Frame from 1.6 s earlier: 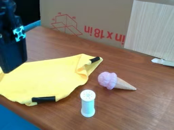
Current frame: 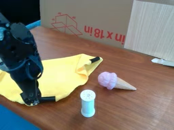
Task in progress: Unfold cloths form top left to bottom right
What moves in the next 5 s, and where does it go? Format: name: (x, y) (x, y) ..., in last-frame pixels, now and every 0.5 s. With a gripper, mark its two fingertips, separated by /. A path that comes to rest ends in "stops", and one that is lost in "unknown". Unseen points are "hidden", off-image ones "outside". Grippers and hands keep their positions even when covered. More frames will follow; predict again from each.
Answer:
yellow cloth with black tape: (45, 78) (45, 78) (45, 78) (45, 78) (45, 78) (45, 78) (45, 78) (45, 71) (43, 67) (41, 64) (39, 64)
black robot gripper: (29, 105)/(28, 94) (30, 106)/(29, 95) (36, 110)/(35, 98) (40, 112)/(39, 100) (41, 110)/(40, 102) (40, 95)/(38, 92) (37, 76)/(36, 73) (32, 55)/(30, 53) (27, 46)/(26, 44) (26, 38)/(25, 36) (27, 36)/(25, 33)

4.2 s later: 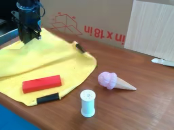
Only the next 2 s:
yellow cloth with black tape: (42, 66) (40, 64) (39, 64) (39, 64) (40, 68)
black robot gripper: (25, 44)/(24, 42) (27, 36)/(25, 34) (27, 35)/(25, 33) (29, 35)/(26, 32) (33, 36)/(26, 29)

